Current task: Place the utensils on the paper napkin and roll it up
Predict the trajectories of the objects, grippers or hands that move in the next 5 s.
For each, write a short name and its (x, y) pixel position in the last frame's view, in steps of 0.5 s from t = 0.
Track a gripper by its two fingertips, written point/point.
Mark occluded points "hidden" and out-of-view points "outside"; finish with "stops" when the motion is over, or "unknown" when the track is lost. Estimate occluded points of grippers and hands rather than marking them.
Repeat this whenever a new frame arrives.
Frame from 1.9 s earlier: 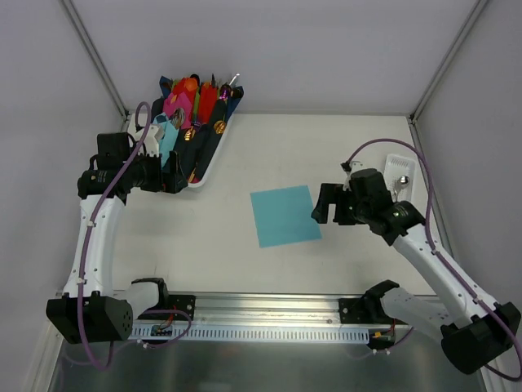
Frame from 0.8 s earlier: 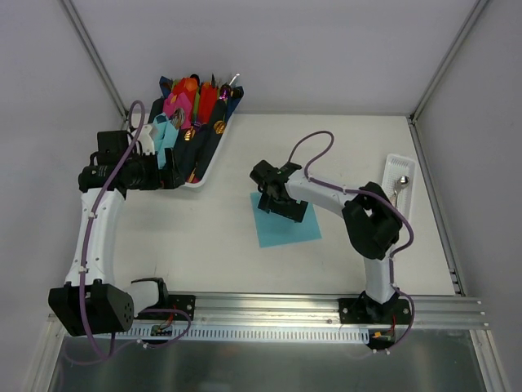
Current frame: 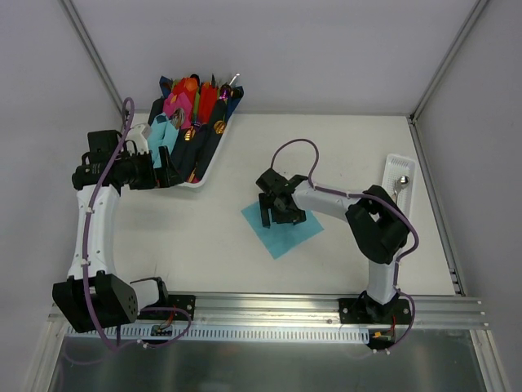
robot's left gripper: (158, 181)/(182, 179) (161, 180)/(185, 179) (158, 171)/(183, 176) (163, 158)/(184, 163) (167, 161)/(187, 165) (170, 166)/(189, 170) stops
robot's right gripper: (271, 226)/(294, 223) (270, 229)/(296, 224) (274, 183)/(302, 181) (354, 185)/(381, 193) (402, 202)/(408, 206) (402, 199)/(407, 202) (395, 197)/(399, 199) (396, 198)/(398, 199) (393, 196)/(395, 197) (392, 195)/(395, 197) (391, 199)/(392, 200)

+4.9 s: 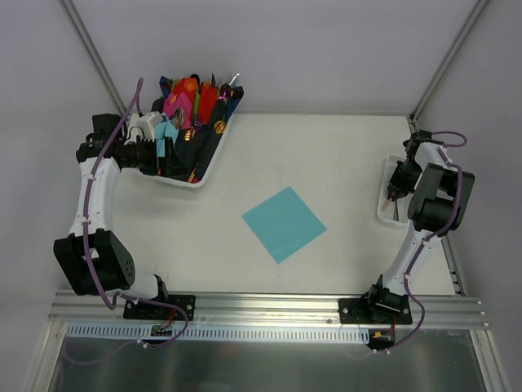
wooden-handled spoon: (394, 192) (391, 177) (365, 169) (294, 201) (281, 214) (284, 212) stops
robot's left gripper: (170, 167)/(189, 170) (170, 167)/(188, 170) (164, 166)/(183, 168) (159, 169)/(181, 170) stops
robot's right gripper: (390, 198)/(393, 200) (388, 189)/(389, 190) (365, 173)/(367, 174) (285, 214)/(287, 214) (279, 220)/(281, 220) (286, 215)/(287, 215) (284, 217)/(286, 218) (281, 217)/(287, 218) (279, 195)/(288, 197) (394, 175)/(400, 178) (401, 186)/(407, 188)

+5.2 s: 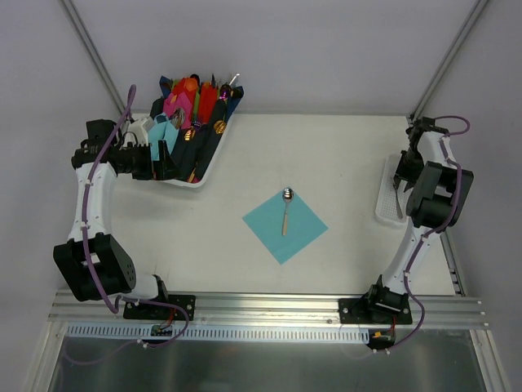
silver fork: (397, 197) (399, 196) (399, 191) (409, 177) (360, 155) (282, 165) (251, 168) (240, 166) (239, 161) (240, 158) (242, 163)
robot's left gripper: (162, 173)/(182, 174) (163, 175)/(183, 175) (162, 171)/(182, 171) (160, 167)/(181, 168) (179, 156)/(190, 160) (224, 166)/(223, 173) (239, 184)/(236, 192) (239, 191)/(239, 192) (240, 184)/(240, 184) (244, 185)/(244, 185) (247, 191)/(247, 191)
robot's right gripper: (399, 189)/(405, 191) (398, 193)/(401, 194) (399, 191)/(399, 191) (412, 171)/(412, 171) (363, 153)/(363, 153) (284, 163)/(284, 163) (250, 167)/(250, 167) (241, 164)/(241, 164) (246, 163)/(251, 167) (242, 155)/(255, 159) (246, 162)/(254, 165)

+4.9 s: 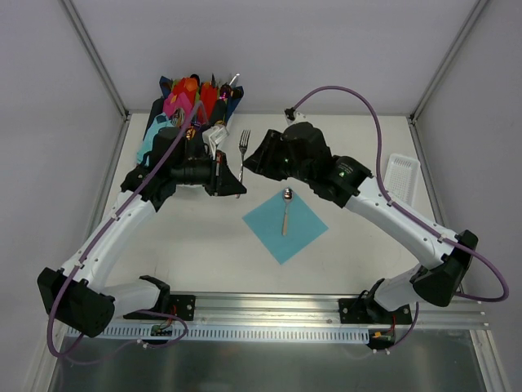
silver fork: (242, 163) (243, 163) (244, 164) (254, 166) (275, 191) (290, 212) stops
robot's left gripper: (247, 189)/(247, 189) (247, 190)/(247, 190) (249, 191)/(249, 191) (242, 188)/(256, 197) (211, 171)/(228, 173) (212, 177)/(229, 177) (214, 178)/(230, 177) (214, 178)/(230, 177) (214, 179)/(230, 177) (214, 177)/(230, 176) (249, 226)/(251, 237)
robot's right gripper: (246, 162)/(253, 165) (244, 164)/(252, 166) (242, 167)/(247, 168) (252, 169)/(252, 169) (291, 209)/(291, 209) (290, 211)/(290, 211) (289, 213)/(289, 213) (289, 214)/(289, 214) (288, 212)/(290, 213) (286, 212)/(288, 213) (295, 177)/(306, 183)

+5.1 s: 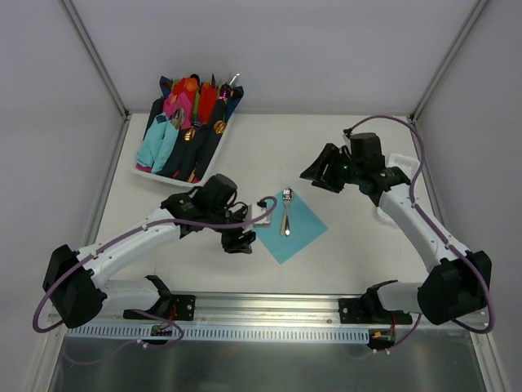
robot's left gripper: (253, 238)/(252, 251) (272, 253)/(270, 261) (284, 258)/(281, 263) (283, 260)/(281, 264) (285, 264)/(285, 264) (285, 268)/(285, 268) (287, 251)/(287, 251) (289, 224)/(289, 224) (287, 216)/(287, 216) (287, 214)/(287, 214) (285, 208)/(286, 215)
robot's right gripper: (301, 176)/(312, 183) (316, 197)/(325, 205) (319, 199)/(328, 208) (323, 201)/(331, 209) (325, 202)/(334, 211) (326, 204)/(334, 213) (325, 208)/(334, 216) (324, 211)/(332, 219) (309, 219)/(312, 221) (291, 228)/(293, 229) (291, 233)/(292, 233)

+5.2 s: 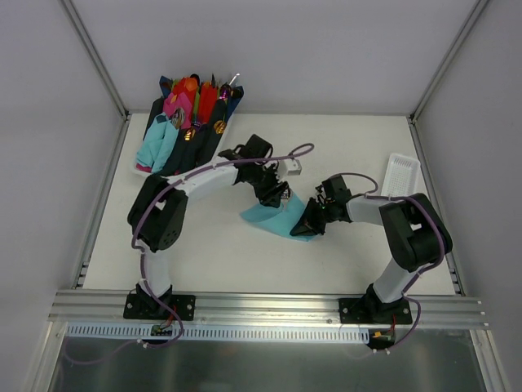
robot's left gripper: (277, 197)/(279, 206) (277, 217)/(279, 219) (278, 225)/(279, 225) (268, 221)/(269, 221) (270, 214)/(272, 214) (274, 223)/(276, 223) (269, 226)/(272, 226) (267, 225)/(268, 225) stops

